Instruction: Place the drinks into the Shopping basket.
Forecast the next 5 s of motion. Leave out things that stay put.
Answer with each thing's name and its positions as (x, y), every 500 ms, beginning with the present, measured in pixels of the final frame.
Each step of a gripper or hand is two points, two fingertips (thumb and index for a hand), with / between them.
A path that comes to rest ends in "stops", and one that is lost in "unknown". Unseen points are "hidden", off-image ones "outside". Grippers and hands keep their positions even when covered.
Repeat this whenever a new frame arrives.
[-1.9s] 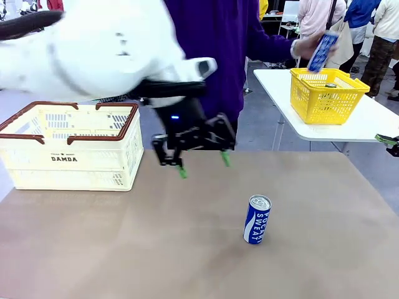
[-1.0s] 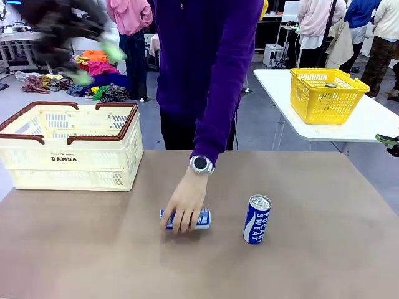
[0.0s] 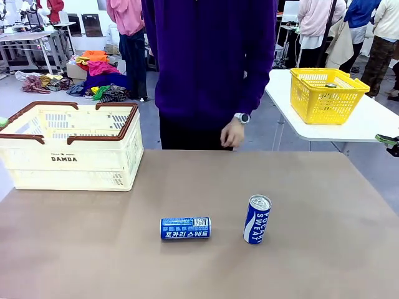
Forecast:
blue Pocari Sweat can: (257, 219) (257, 219) (257, 219) (257, 219) (257, 219) (257, 219) (257, 220) (255, 222) (254, 213) (246, 168) (235, 104)
robot's left gripper: (4, 128)/outside (89, 91)/(58, 125) (220, 133)/(176, 144) (263, 181)/(224, 185) (284, 199)/(246, 201) (281, 207)/(245, 206) (279, 215)/(243, 212) (268, 219)/(246, 217) (267, 219)/(246, 217) (263, 166)/(239, 162) (245, 88)/(217, 87)

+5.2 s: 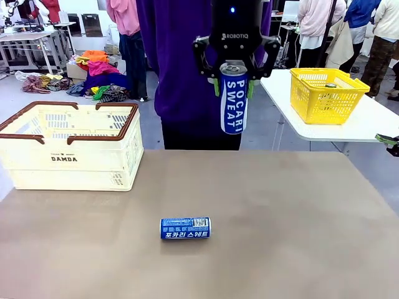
blue Pocari Sweat can: (234, 98) (230, 95) (148, 67) (71, 93) (61, 101) (70, 107) (82, 119) (92, 146) (93, 151) stops
robot's left gripper: (247, 94)/(220, 92) (249, 99)/(223, 96) (160, 59)/(139, 60) (75, 89)/(54, 90) (72, 100)/(51, 102) (80, 100)/(61, 101) (90, 116)/(73, 116) (101, 147)/(86, 146) (99, 149)/(84, 148) (103, 140)/(78, 137) (91, 89)/(66, 92)

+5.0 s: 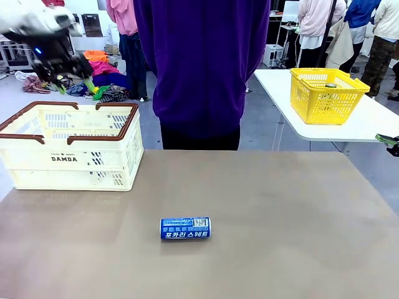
green soda can: (327, 102) (327, 102) (327, 102) (327, 102) (327, 102) (327, 102) (327, 102) (327, 102) (327, 102) (327, 102) (318, 98)
human hand with wristwatch: outside outside outside outside outside outside outside outside outside (330, 87)/(341, 83) (318, 84)/(331, 81)
robot's left gripper: (91, 89)/(66, 92) (38, 72)/(25, 90) (19, 108)/(19, 135) (20, 110)/(23, 136) (19, 108)/(21, 136) (19, 108)/(21, 136) (32, 104)/(32, 130) (126, 135)/(104, 152) (183, 208)/(148, 212) (198, 220)/(163, 224) (198, 226)/(168, 222)

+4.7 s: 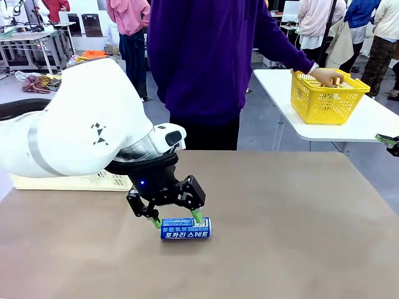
green soda can: (327, 102) (313, 95) (285, 125) (257, 188) (258, 215) (259, 232) stops
human hand with wristwatch: (330, 87)/(341, 83) (309, 82)/(323, 81) (277, 112)/(293, 113) (246, 171)/(265, 175) (244, 195)/(271, 203) (235, 174)/(253, 179) outside outside outside outside outside
robot's left gripper: (199, 220)/(163, 224) (193, 224)/(171, 213) (186, 213)/(181, 192) (146, 170)/(151, 153) outside/(33, 122) (23, 162)/(54, 140) (143, 195)/(156, 172) (168, 232)/(184, 209) (183, 236)/(193, 212) (187, 236)/(191, 211) (184, 246)/(188, 221)

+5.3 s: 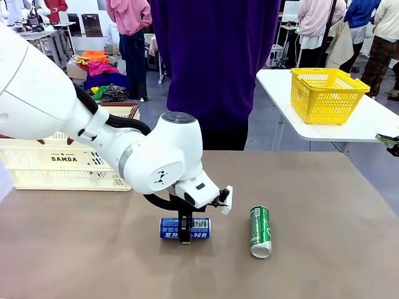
blue Pocari Sweat can: (185, 228) (171, 197) (150, 160) (123, 133) (105, 107) (76, 99) (44, 96) (45, 109) (54, 129) (62, 145) (69, 159)
robot's left gripper: (187, 244)/(190, 225) (188, 230)/(189, 217) (152, 173)/(149, 167) (137, 154)/(132, 148) (127, 135)/(121, 131) (67, 88)/(59, 88) (53, 103)/(43, 104) (57, 110)/(48, 110) (68, 134)/(60, 134) (74, 152)/(66, 152) (77, 151)/(64, 151)

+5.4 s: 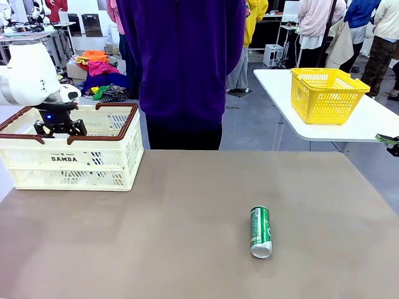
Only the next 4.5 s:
robot's left gripper: (80, 148)/(58, 148) (80, 131)/(54, 131) (55, 82)/(25, 90) (17, 80)/(5, 113) (5, 104)/(7, 140) outside outside/(1, 133) (2, 96)/(2, 133) (107, 120)/(84, 145) (211, 192)/(180, 197)

